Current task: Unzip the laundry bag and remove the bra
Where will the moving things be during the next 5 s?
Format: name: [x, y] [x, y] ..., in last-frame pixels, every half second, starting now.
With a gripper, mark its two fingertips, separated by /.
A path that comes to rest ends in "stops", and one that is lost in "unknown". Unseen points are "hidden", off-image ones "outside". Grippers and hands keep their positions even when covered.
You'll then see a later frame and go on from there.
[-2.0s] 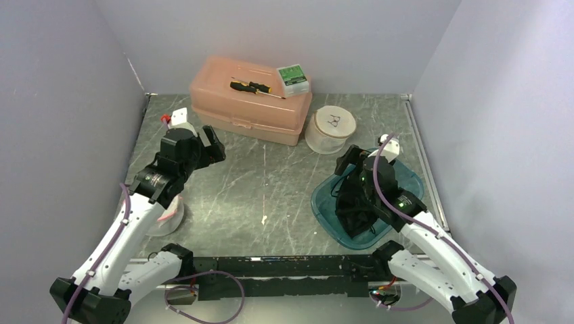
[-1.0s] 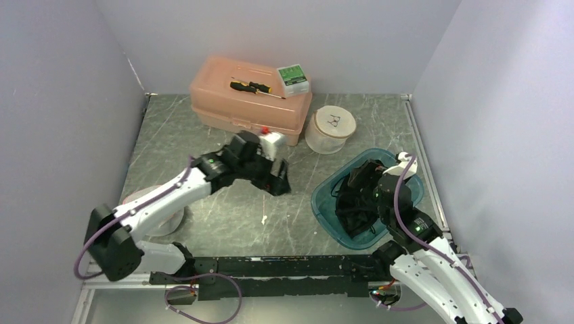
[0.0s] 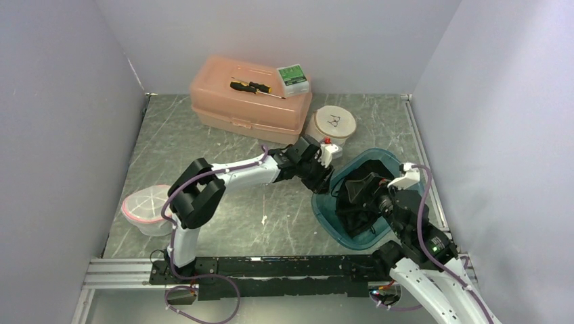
white mesh laundry bag with beige trim: [330, 130] [330, 130] [330, 130] [330, 130] [330, 130] [330, 130] [329, 130] [329, 129] [333, 128] [327, 134] [285, 195]
teal plastic bin: [369, 199] [377, 205] [383, 176] [384, 152] stops
black bra: [363, 200] [373, 204] [379, 177] [377, 153] [379, 153] stops
robot's left gripper: [323, 187]/[329, 193] [337, 189]/[337, 189] [341, 171]/[342, 171] [349, 160]/[354, 159] [324, 159]/[348, 159] [226, 156]/[254, 158] [212, 170]/[240, 169] [204, 173]/[231, 168] [205, 174]/[232, 169] [204, 172]/[232, 168] [210, 175]/[236, 176]
robot's right gripper: [348, 182]/[370, 186] [361, 174]/[382, 179] [374, 174]/[395, 182] [379, 174]/[399, 184] [375, 163]/[398, 174] [335, 137]/[352, 151] [339, 130]/[347, 147] [336, 128]/[342, 142] [339, 130]/[339, 130] [331, 129]/[332, 130] [293, 194]/[294, 193]

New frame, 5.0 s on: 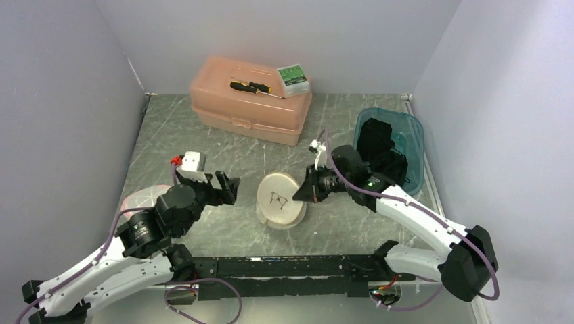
white mesh laundry bag with beige trim: [281, 201] [280, 206] [283, 204] [285, 203] [285, 202] [285, 200] [284, 186] [279, 188] [276, 185] stops
robot's left gripper: [213, 175]/[239, 178] [241, 188]/[262, 198] [244, 196]/[265, 204] [254, 192]/[270, 194] [259, 194]/[272, 195] [270, 197]/[271, 197] [270, 185]/[270, 185] [265, 193]/[265, 193] stops
robot's right gripper: [294, 197]/[294, 197] [291, 202]/[295, 201] [304, 196]/[322, 192] [305, 211]/[314, 212] [303, 209]/[310, 210] [304, 201]/[305, 201] [301, 177]/[311, 178] [314, 185]/[334, 185] [288, 213]/[298, 206] [281, 205]/[292, 199] [278, 204]/[287, 199]

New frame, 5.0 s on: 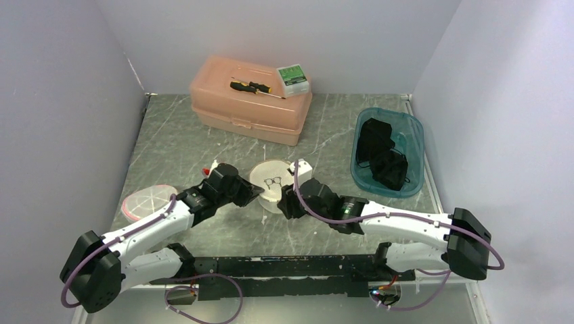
white mesh laundry bag with beige trim: [274, 186] [274, 186] [275, 186] [277, 185] [283, 184] [286, 180] [286, 181] [285, 180] [285, 180] [287, 181] [290, 177]
robot's left gripper: [262, 190]/[262, 190] [262, 189]/[262, 189] [262, 189]/[262, 189] [268, 190]/[268, 190] [273, 187]/[273, 187] [275, 171]/[280, 168] [255, 194]/[269, 182] [270, 201]/[282, 189] [276, 195]/[282, 190] [280, 191]/[280, 190] [281, 187]/[281, 187]
robot's right gripper: [278, 205]/[287, 200] [277, 208]/[285, 203] [281, 206]/[281, 206] [291, 202]/[291, 202] [307, 196]/[307, 196] [298, 203]/[298, 203] [294, 203]/[295, 203] [291, 201]/[292, 201] [291, 202]/[291, 202] [296, 199]/[296, 199] [308, 194]/[308, 193]

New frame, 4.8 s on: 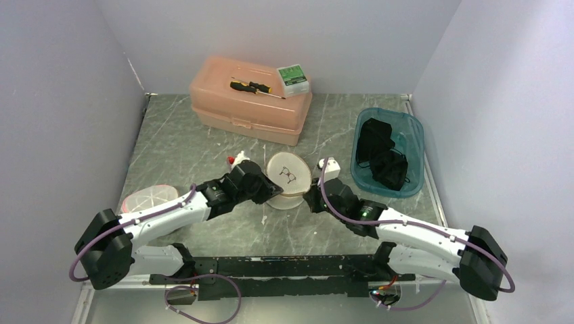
white mesh laundry bag with beige trim: [288, 181] [294, 170] [295, 176] [294, 183] [294, 183] [295, 183] [294, 184] [292, 182] [286, 174] [286, 182] [285, 183]
robot's left gripper: [281, 190]/[281, 190] [285, 163]/[286, 163] [279, 191]/[283, 191] [270, 193]/[285, 188] [279, 202]/[289, 194] [284, 198]/[288, 193] [287, 194]/[287, 194] [282, 190]/[282, 190] [279, 169]/[279, 169] [257, 187]/[275, 187] [264, 208]/[280, 199]
robot's right gripper: [305, 195]/[306, 195] [305, 188]/[305, 188] [299, 208]/[299, 208] [297, 206]/[297, 206] [296, 207]/[297, 206] [296, 207]/[296, 207] [300, 208]/[300, 207] [316, 196]/[316, 196] [301, 201]/[301, 201] [295, 211]/[295, 211] [294, 209]/[295, 209]

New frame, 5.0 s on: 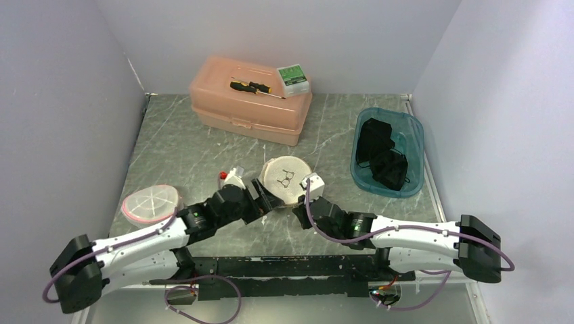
robot's left gripper: [266, 210]/[282, 201] [276, 203]/[284, 195] [282, 196]/[282, 196] [280, 192]/[280, 192] [281, 176]/[283, 176] [260, 183]/[273, 180] [270, 212]/[285, 202] [273, 211]/[286, 200] [280, 202]/[283, 199] [279, 193]/[279, 193] [281, 174]/[282, 174]
robot's right gripper: [294, 209]/[294, 209] [294, 208]/[294, 208] [295, 208]/[295, 207] [309, 195]/[310, 195] [300, 205]/[300, 205] [296, 213]/[297, 213] [291, 210]/[292, 210] [290, 210]/[291, 210] [291, 211]/[291, 210] [307, 199]/[308, 199] [311, 197]/[311, 197]

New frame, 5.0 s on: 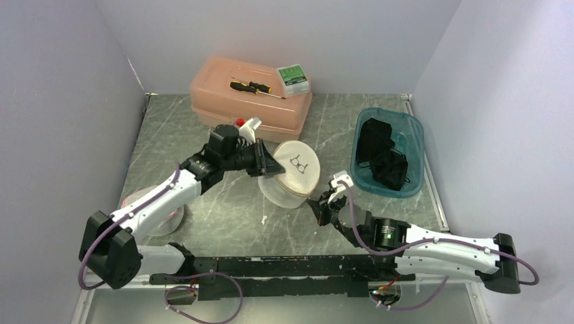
white mesh laundry bag with beige trim: [290, 175] [283, 190] [283, 189] [283, 188] [282, 188] [281, 185] [291, 186] [300, 201] stops
robot's left gripper: [283, 171]/[284, 170] [265, 190]/[280, 186] [269, 209]/[286, 199] [271, 202]/[281, 194] [279, 197]/[279, 197] [274, 188]/[274, 188] [283, 179]/[285, 178] [269, 190]/[282, 184] [275, 203]/[291, 192] [286, 196]/[293, 191] [289, 193]/[289, 193]
robot's right gripper: [309, 199]/[309, 199] [298, 213]/[299, 213] [293, 209]/[294, 209] [292, 209]/[292, 208] [291, 211]/[291, 211] [305, 202]/[306, 202] [302, 200]/[303, 199] [299, 211]/[299, 210] stops

